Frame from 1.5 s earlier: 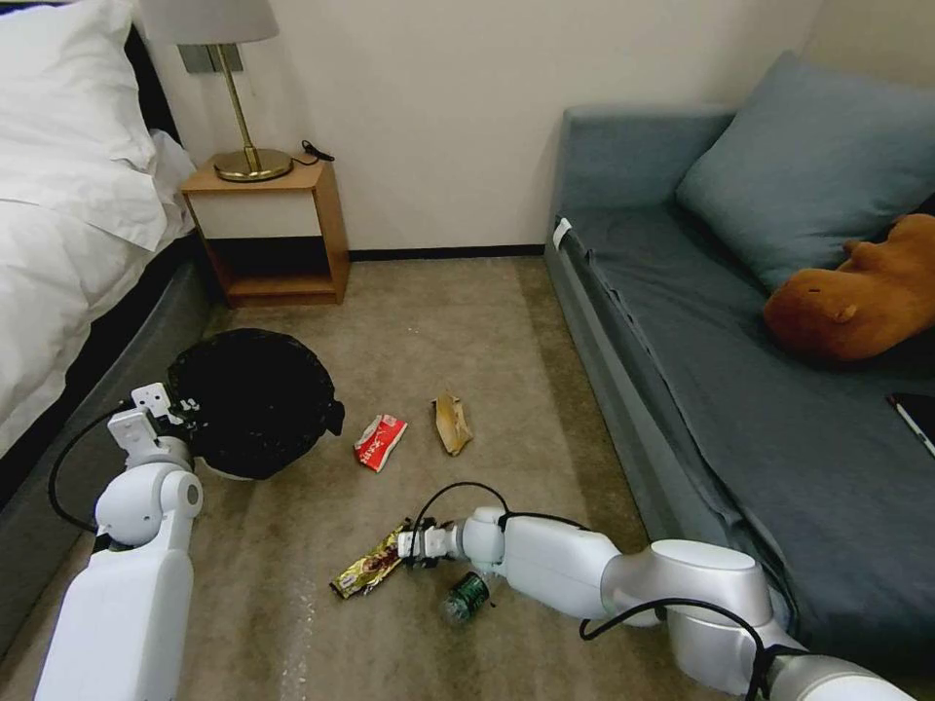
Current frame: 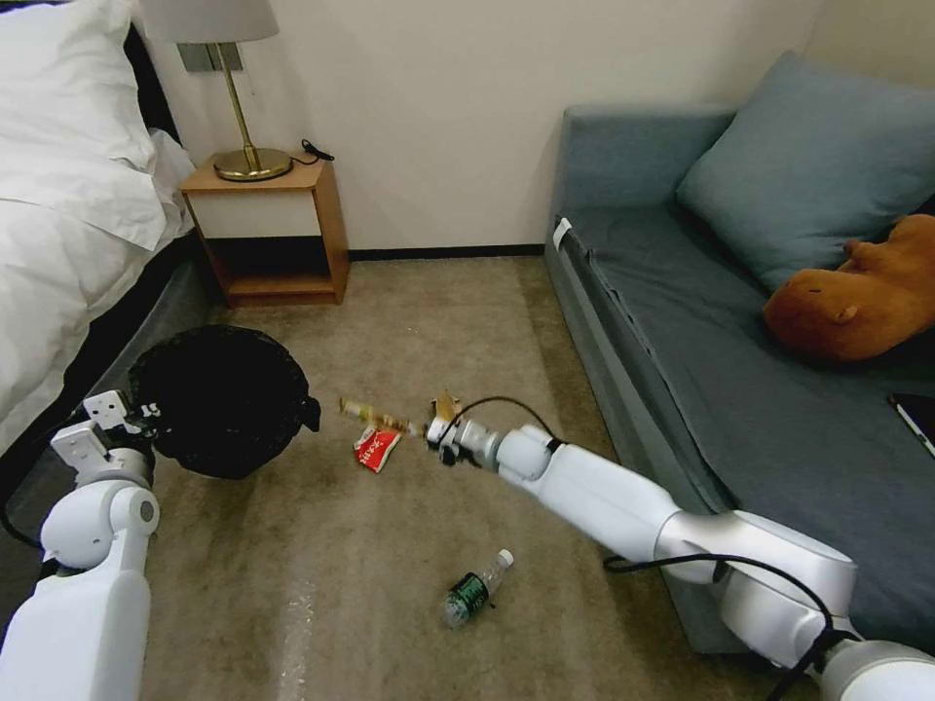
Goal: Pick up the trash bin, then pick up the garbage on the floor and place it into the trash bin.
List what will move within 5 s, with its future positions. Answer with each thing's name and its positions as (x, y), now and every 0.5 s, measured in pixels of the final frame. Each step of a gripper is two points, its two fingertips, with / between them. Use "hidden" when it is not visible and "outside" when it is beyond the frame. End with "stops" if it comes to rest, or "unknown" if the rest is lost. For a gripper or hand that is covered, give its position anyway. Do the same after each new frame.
trash bin with black liner: (222, 402) (245, 399) (268, 397) (275, 394) (256, 389) (238, 394) (236, 399) (243, 407) (249, 412) stops
gold foil wrapper: (381, 418) (334, 391) (287, 364) (255, 366) (247, 413) (228, 428) (223, 433) (230, 439) stops
robot's left gripper: (147, 398)/(149, 397) (173, 404)/(175, 403) (216, 396)/(218, 396) (221, 391)/(223, 391) (195, 386)/(197, 385) (150, 382)/(153, 381) (164, 391)/(166, 390) (173, 397)/(175, 396) stops
robot's right gripper: (426, 445)/(426, 445) (428, 360)/(428, 360) (312, 359)/(312, 359) (292, 405)/(288, 408) (357, 364)/(325, 381) (485, 420)/(439, 436) (519, 496)/(467, 511) (500, 557)/(444, 566) (503, 575)/(449, 584) (500, 584)/(448, 594) (498, 593)/(454, 601)

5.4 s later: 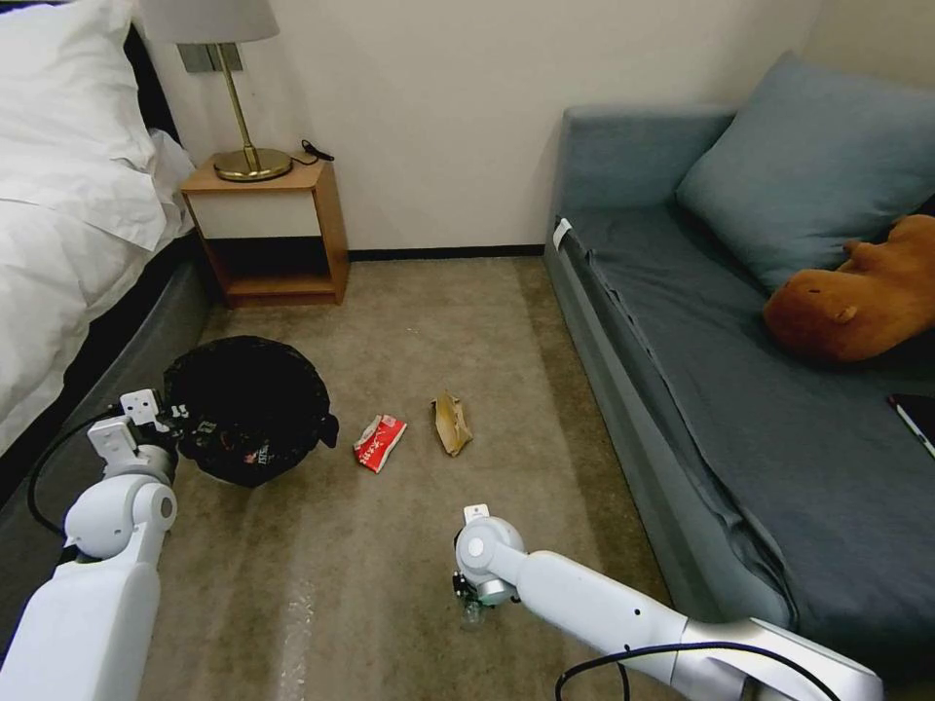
trash bin with black liner: (247, 410) (243, 410) (249, 410) (255, 409) (261, 407) (263, 406) (238, 402) (194, 396) (183, 393) (186, 390) (194, 389)
gold foil wrapper: (232, 444) (228, 444) (235, 443) (241, 442) (249, 439) (247, 438) (216, 440) (175, 435) (164, 434) (167, 431) (175, 429)
plastic bottle with green label: (481, 590) (473, 514) (395, 453) (317, 392) (272, 374) (276, 417) (254, 429) (212, 425) (200, 424) (205, 421) (213, 419)
robot's left gripper: (175, 399)/(178, 399) (169, 400)/(171, 400) (171, 399)/(173, 398) (187, 398)/(189, 397) (192, 397)/(194, 396) (199, 397)/(201, 396) (169, 394)/(171, 393) (117, 390)/(120, 389) (103, 388)/(106, 387) (107, 384)/(109, 384) (117, 383)/(119, 382)
robot's right gripper: (486, 587)/(465, 590) (470, 524)/(463, 525) (442, 401)/(435, 403) (314, 355)/(306, 357) (282, 389)/(273, 392) (298, 396)/(258, 412) (334, 361)/(276, 381) (401, 353)/(350, 363) (428, 382)/(381, 391) (426, 393)/(380, 403) (428, 397)/(382, 409)

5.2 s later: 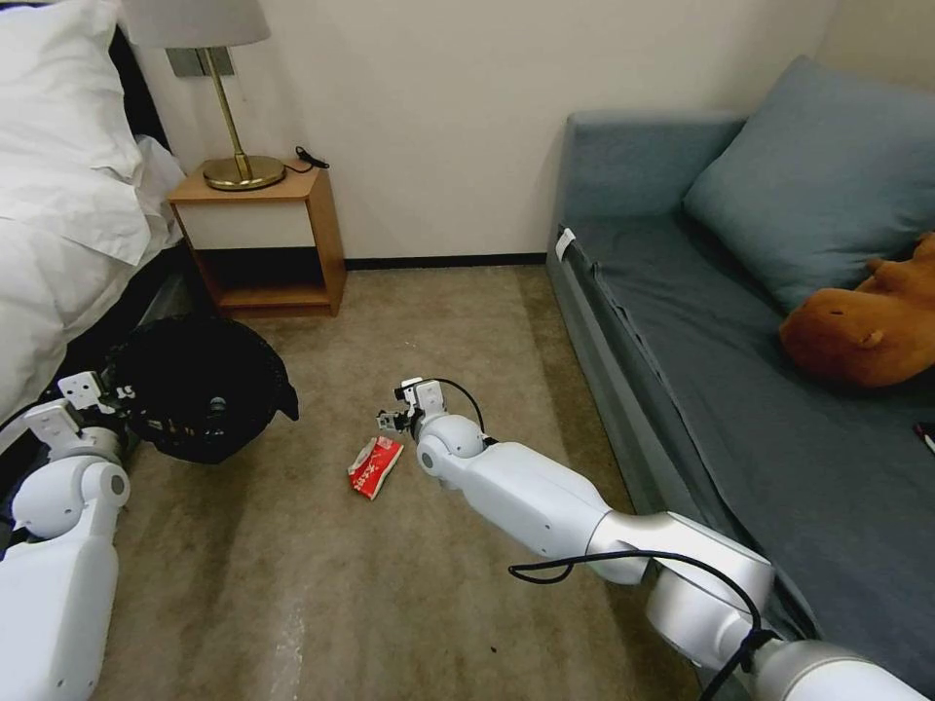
trash bin with black liner: (197, 388) (205, 384) (207, 383) (208, 386) (213, 388) (221, 389) (227, 385) (230, 383) (238, 383) stops
gold foil wrapper: (178, 428) (186, 424) (188, 423) (189, 425) (194, 428) (201, 428) (205, 423) (209, 421) (219, 422) (224, 423) (228, 421)
plastic bottle with green label: (216, 418) (222, 413) (223, 414) (224, 416) (228, 417) (234, 417) (238, 414) (242, 412) (251, 413) (256, 413) (259, 411)
red and white wrapper: (375, 466) (371, 492) (366, 518) (363, 544) (358, 569) (355, 584) stops
crumpled brown paper bag: hidden (450, 475) (449, 498) (450, 521) (449, 542) (449, 554) stops
robot's left gripper: (121, 382)/(123, 381) (128, 377)/(130, 376) (131, 374)/(133, 373) (133, 378)/(135, 377) (138, 382)/(140, 381) (143, 383)/(145, 382) (149, 375)/(151, 374) (153, 374)/(156, 373) (165, 374)/(167, 373) (169, 377)/(171, 376) (173, 374)/(175, 374)
robot's right gripper: (429, 399)/(384, 412) (431, 402)/(386, 415) (427, 407)/(383, 422) (423, 415)/(378, 431) (422, 423)/(378, 440) (422, 431)/(380, 454) (370, 459)/(334, 497) (347, 490)/(328, 542) (344, 502)/(346, 557) (360, 527)/(372, 578) (364, 518)/(375, 568)

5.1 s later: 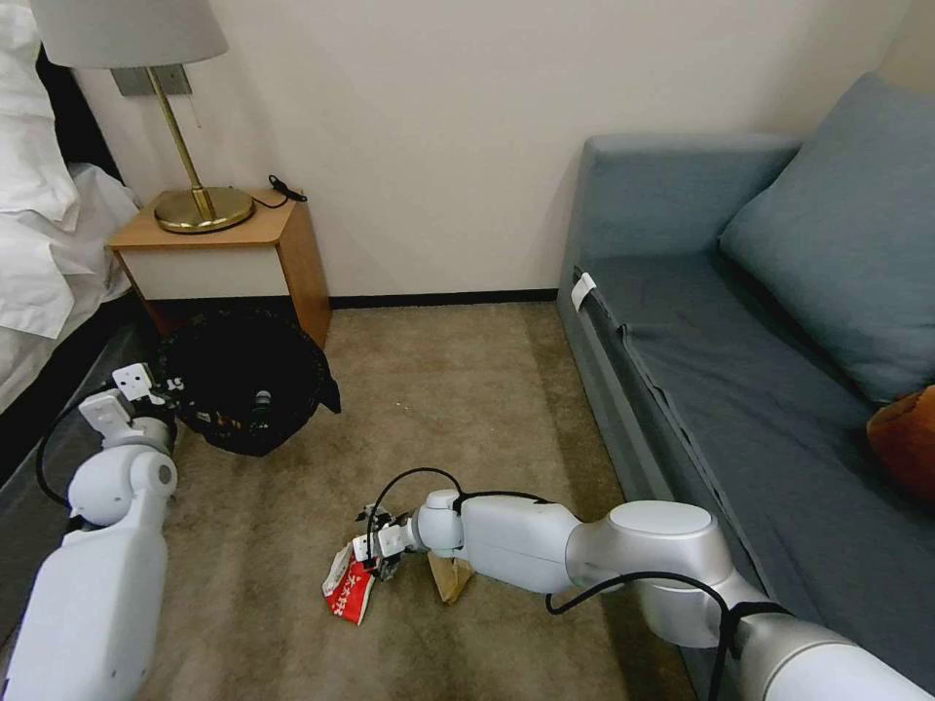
trash bin with black liner: (244, 381) (220, 382) (202, 382) (202, 380) (210, 382) (221, 386) (209, 386) (197, 386) (201, 385) (215, 385) (228, 384)
gold foil wrapper: (229, 421) (208, 423) (192, 425) (194, 422) (199, 425) (205, 428) (193, 428) (181, 428) (184, 427) (196, 425) (208, 424)
plastic bottle with green label: (260, 410) (242, 412) (228, 413) (230, 412) (235, 414) (240, 416) (229, 416) (219, 416) (221, 416) (232, 415) (243, 415)
red and white wrapper: (352, 580) (352, 580) (352, 580) (352, 581) (349, 577) (345, 573) (345, 535) (345, 498) (331, 442) (308, 372) (285, 303)
robot's left gripper: (172, 373)/(174, 372) (136, 364)/(138, 363) (126, 376)/(128, 375) (124, 375)/(127, 374) (133, 378)/(136, 377) (141, 382)/(143, 381) (135, 383)/(137, 383) (119, 382)/(122, 381) (101, 378)/(103, 377) (105, 380)/(108, 379) (140, 378)/(142, 378)
robot's right gripper: (361, 518)/(372, 569) (347, 515)/(356, 567) (335, 523)/(343, 577) (337, 547)/(346, 595) (347, 558)/(355, 593) (349, 569)/(350, 575) (349, 540)/(349, 540) (351, 507)/(351, 507) (360, 457)/(360, 457) (384, 366)/(384, 366) (304, 286)/(303, 286)

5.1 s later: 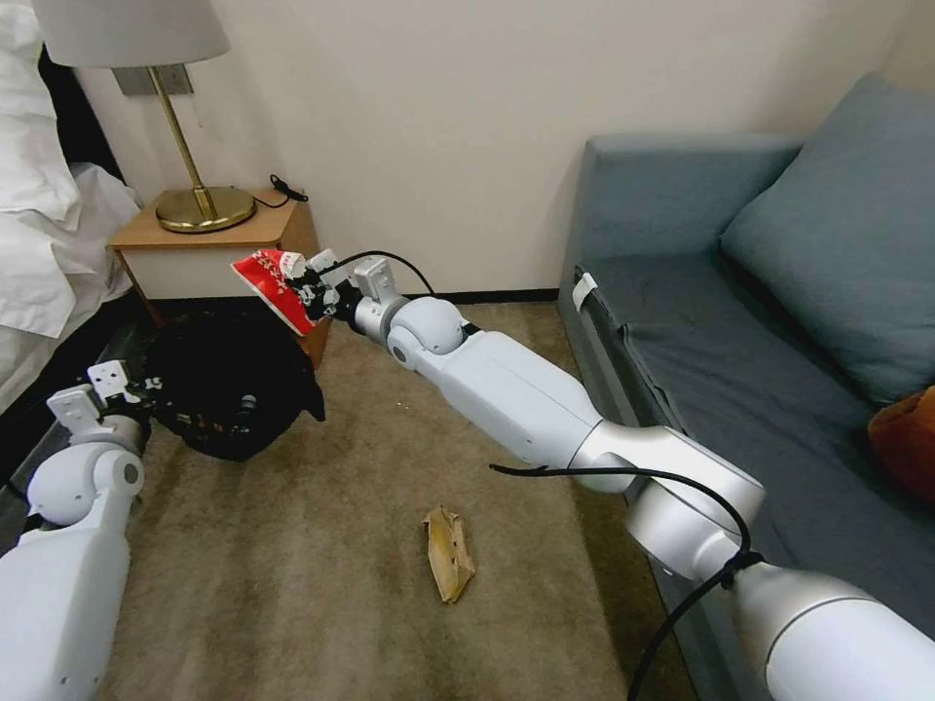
trash bin with black liner: (231, 384) (243, 383) (255, 382) (257, 382) (219, 389) (200, 396) (209, 410) (220, 424) (225, 421) stops
gold foil wrapper: (210, 424) (222, 422) (234, 420) (236, 420) (199, 426) (180, 433) (188, 446) (197, 461) (203, 457) stops
plastic bottle with green label: (245, 415) (256, 413) (266, 412) (268, 411) (234, 415) (213, 418) hidden hidden hidden hidden hidden
red and white wrapper: (280, 289) (276, 316) (272, 343) (263, 369) (235, 390) (220, 407) (226, 421) (235, 435) (241, 432) stops
robot's left gripper: (148, 375)/(150, 374) (178, 367)/(180, 366) (207, 363)/(209, 363) (196, 370)/(198, 369) (150, 373)/(152, 372) (126, 381)/(128, 381) (130, 398)/(133, 398) (147, 414)/(150, 414) (150, 408)/(152, 408) stops
robot's right gripper: (291, 282)/(291, 282) (261, 320)/(261, 320) (267, 347)/(257, 356) (283, 343)/(248, 375) (302, 347)/(261, 388) (407, 396)/(371, 431) (440, 458)/(402, 493) (448, 491)/(410, 525) (464, 517)/(427, 551) (472, 524)/(436, 557) (454, 544)/(436, 561)

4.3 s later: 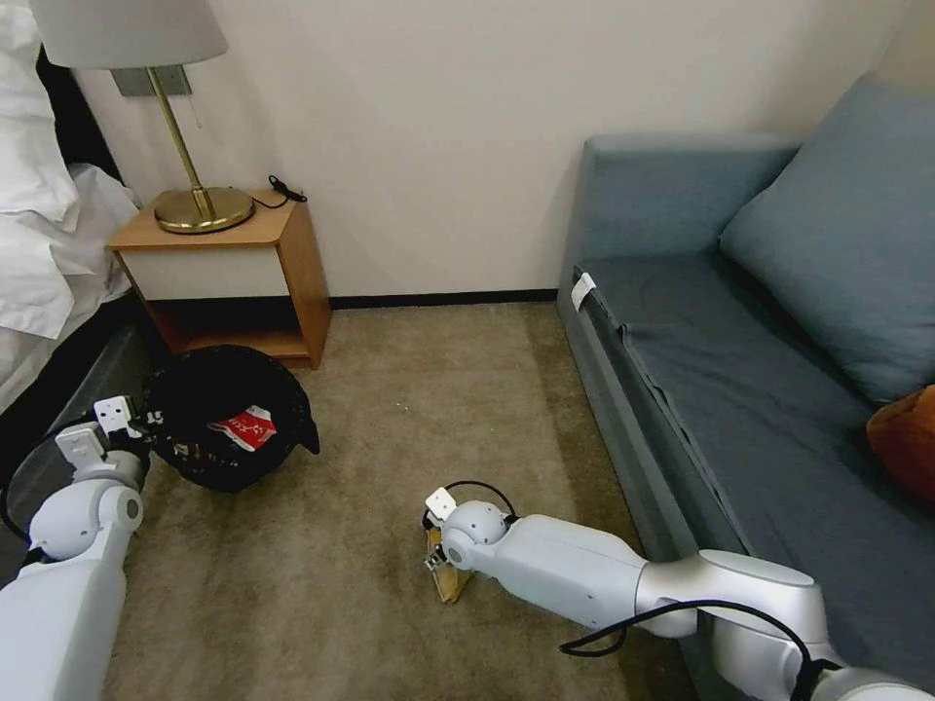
trash bin with black liner: (228, 418) (227, 417) (225, 419) (230, 422) (249, 417) (269, 412) (276, 414) (281, 417) (276, 417) (263, 415) (264, 431)
gold foil wrapper: (206, 454) (205, 453) (203, 456) (209, 458) (230, 453) (251, 448) (259, 450) (264, 452) (262, 453) hidden hidden
red and white wrapper: (244, 428) (243, 427) (241, 429) (248, 432) (269, 426) (291, 421) (298, 424) (303, 426) (298, 425) (288, 421) (292, 431)
crumpled brown paper bag: (449, 554) (443, 556) (440, 536) (412, 475) (343, 404) (273, 333) (284, 362) (292, 392) (289, 419) (273, 434) (275, 441)
robot's left gripper: (154, 406)/(156, 406) (154, 408)/(156, 407) (152, 408)/(154, 407) (145, 415)/(147, 415) (162, 409)/(164, 408) (198, 403)/(200, 402) (200, 406)/(202, 405) (216, 405)/(217, 405) (211, 408)/(213, 408) (191, 414)/(193, 414) (193, 435)/(194, 433)
robot's right gripper: (469, 524)/(433, 558) (464, 534)/(436, 559) (447, 530)/(439, 536) (441, 483)/(441, 483) (412, 381)/(412, 381) (277, 333)/(277, 333) (304, 377)/(303, 377) (305, 382)/(294, 390) (308, 370)/(272, 397) (335, 318)/(286, 344) (370, 309)/(322, 330)

